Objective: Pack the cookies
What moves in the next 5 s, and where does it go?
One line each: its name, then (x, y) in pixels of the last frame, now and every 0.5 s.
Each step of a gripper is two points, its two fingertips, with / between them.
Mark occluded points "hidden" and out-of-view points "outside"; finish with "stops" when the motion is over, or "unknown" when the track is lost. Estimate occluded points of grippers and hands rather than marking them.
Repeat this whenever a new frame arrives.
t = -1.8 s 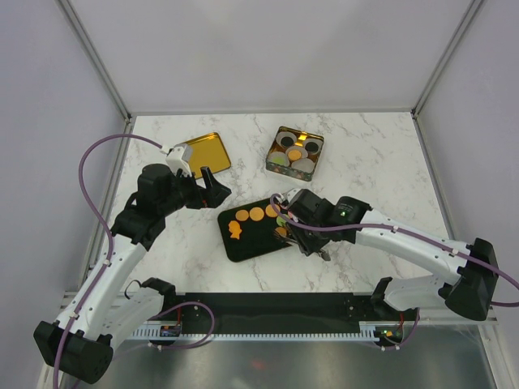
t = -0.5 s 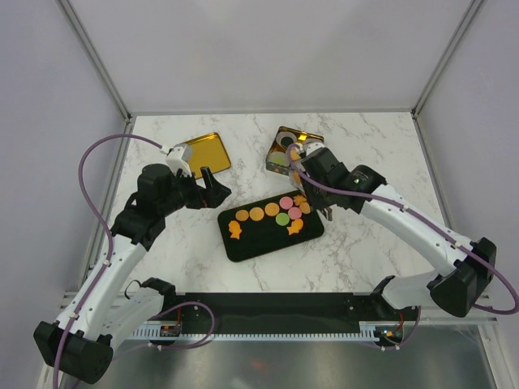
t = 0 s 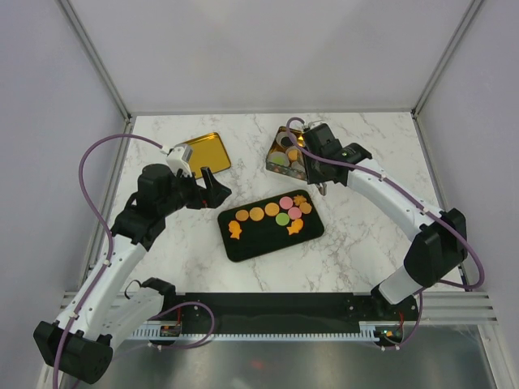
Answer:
metal tongs: (313, 171) (314, 174) (314, 177) (314, 177) (325, 176) (340, 175) (355, 173) (360, 173) stops
robot's left gripper: (207, 189)/(230, 190) (207, 189)/(230, 190) (207, 189)/(230, 190) (207, 189)/(230, 190) (207, 189)/(230, 190) (207, 189)/(230, 190) (207, 189)/(230, 190) (205, 189)/(228, 189) (186, 167)/(210, 158) (175, 166)/(193, 155) (177, 169)/(190, 161)
robot's right gripper: (310, 178)/(320, 176) (311, 180)/(321, 179) (311, 183)/(322, 181) (310, 183)/(322, 181) (318, 176)/(331, 175) (349, 159)/(362, 163) (348, 177)/(367, 183) (349, 178)/(374, 186) (312, 139)/(336, 144) (300, 149)/(323, 152) (299, 149)/(322, 151)

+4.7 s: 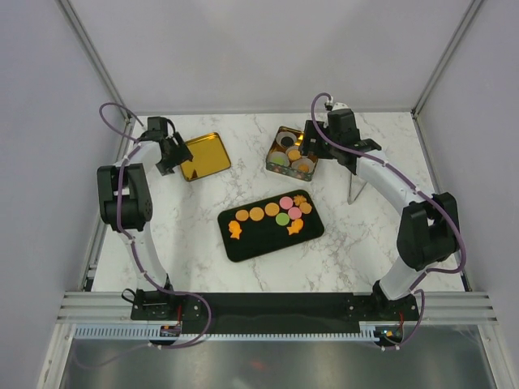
green and gold tin lid: (204, 156) (205, 155) (207, 151) (218, 138) (243, 143) (255, 151) (261, 149) (269, 141) (275, 136) stops
robot's left gripper: (174, 171)/(191, 160) (182, 167)/(187, 163) (185, 166)/(185, 166) (190, 142)/(190, 142) (220, 152)/(220, 152) (230, 159)/(230, 159) (229, 156)/(241, 154) (267, 156)/(286, 167) (263, 144)/(280, 163) (274, 139)/(287, 159) (282, 148)/(294, 170)
robot's right gripper: (300, 148)/(324, 151) (298, 149)/(321, 151) (296, 150)/(319, 152) (280, 147)/(300, 149) (267, 139)/(285, 141) (265, 141)/(275, 143) (271, 140)/(273, 141) (290, 119)/(292, 121) (291, 123)/(293, 125) stops

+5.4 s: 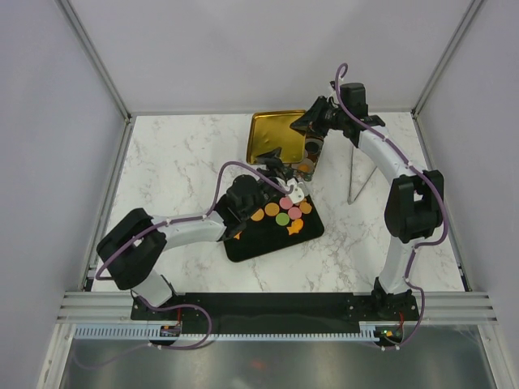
green and gold tin lid: (277, 138) (279, 139) (281, 137) (282, 125) (280, 109) (278, 106) (276, 113) (269, 117) (271, 124) (273, 127) (281, 140)
square cookie tin: (294, 153) (294, 153) (294, 153) (294, 153) (294, 153) (294, 153) (292, 154) (287, 157) stops
robot's left gripper: (282, 147)/(293, 169) (284, 144)/(292, 159) (291, 148)/(291, 150) (293, 135)/(294, 137) (283, 117)/(285, 119) (279, 101)/(280, 103) (279, 109)/(281, 110) (266, 107)/(268, 107) (267, 115)/(268, 115) (267, 117)/(268, 116) (274, 129)/(275, 128)
robot's right gripper: (292, 126)/(294, 128) (295, 129)/(297, 131) (297, 126)/(299, 128) (297, 112)/(313, 122) (331, 92)/(351, 105) (318, 141)/(333, 147) (315, 153)/(320, 154) (311, 152)/(311, 152) (301, 149)/(310, 150) (318, 128)/(333, 134) (301, 136)/(319, 145)

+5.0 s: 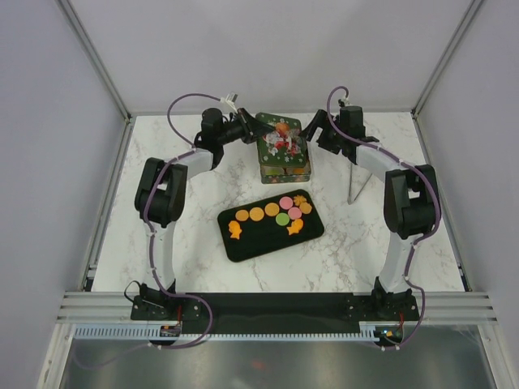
green and gold tin lid: (281, 140) (285, 146) (287, 146) (287, 145) (289, 146) (289, 149) (289, 150) (287, 150) (285, 152) stops
robot's left gripper: (274, 129)/(275, 129) (279, 135)/(280, 134) (279, 135)/(279, 133) (279, 134)/(279, 133) (280, 136)/(280, 134) (281, 137)/(281, 136) (280, 140)/(281, 139) (277, 140)/(277, 137) (273, 145)/(273, 140) (265, 146)/(265, 140) (253, 144)/(254, 137)
robot's right gripper: (300, 135)/(318, 144) (294, 138)/(309, 148) (293, 138)/(308, 148) (293, 137)/(307, 148) (293, 138)/(308, 148) (293, 139)/(307, 149) (292, 143)/(306, 153) (293, 142)/(304, 150) (292, 146)/(302, 154) stops

